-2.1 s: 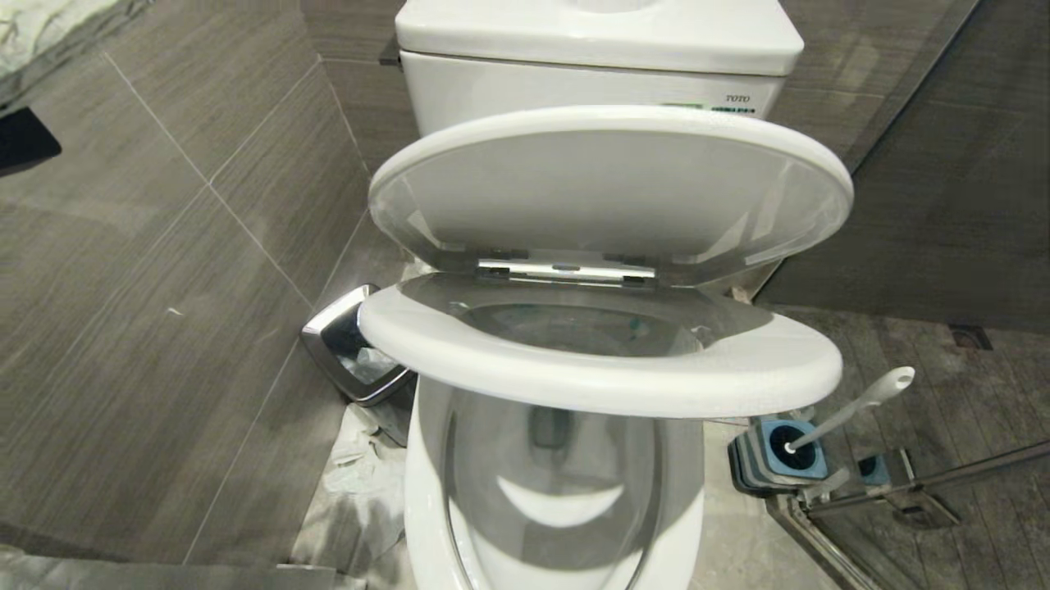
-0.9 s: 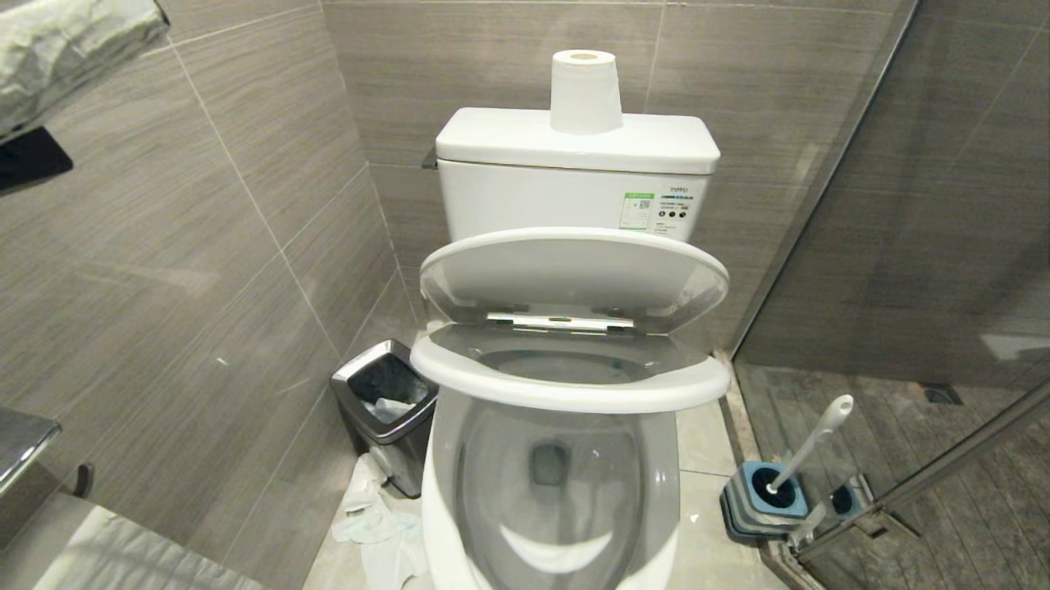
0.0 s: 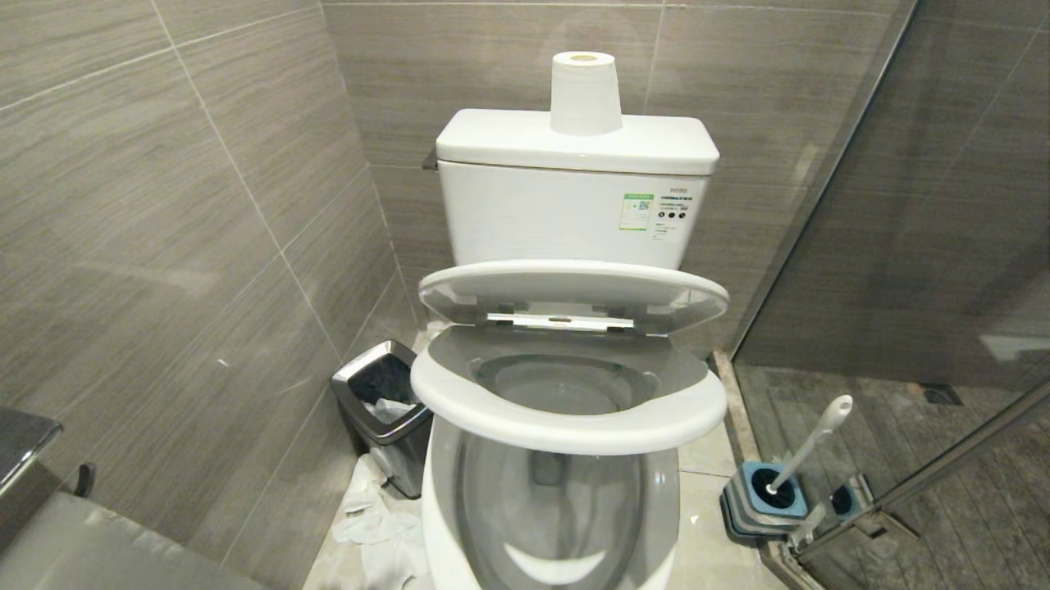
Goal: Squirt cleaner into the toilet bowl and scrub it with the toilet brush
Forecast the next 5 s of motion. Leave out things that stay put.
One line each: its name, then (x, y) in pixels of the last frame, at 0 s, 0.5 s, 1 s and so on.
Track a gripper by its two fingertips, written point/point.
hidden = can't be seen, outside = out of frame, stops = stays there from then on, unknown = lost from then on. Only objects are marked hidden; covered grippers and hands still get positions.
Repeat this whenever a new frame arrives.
white toilet lid: (574, 298) (574, 306) (574, 314) (576, 355) (572, 417) (567, 448) (562, 460) stops
white toilet seat ring: (569, 390) (568, 398) (568, 405) (568, 416) (566, 442) (565, 464) hidden hidden hidden hidden hidden
left gripper: outside (345, 154)/(333, 138) (419, 210)/(411, 196) (479, 320)/(472, 307) (483, 410)/(480, 397) (496, 443)/(495, 431) (516, 464)/(516, 453) (522, 478)/(522, 467) (523, 489)/(523, 478) (479, 472)/(479, 459) (406, 435)/(404, 422)

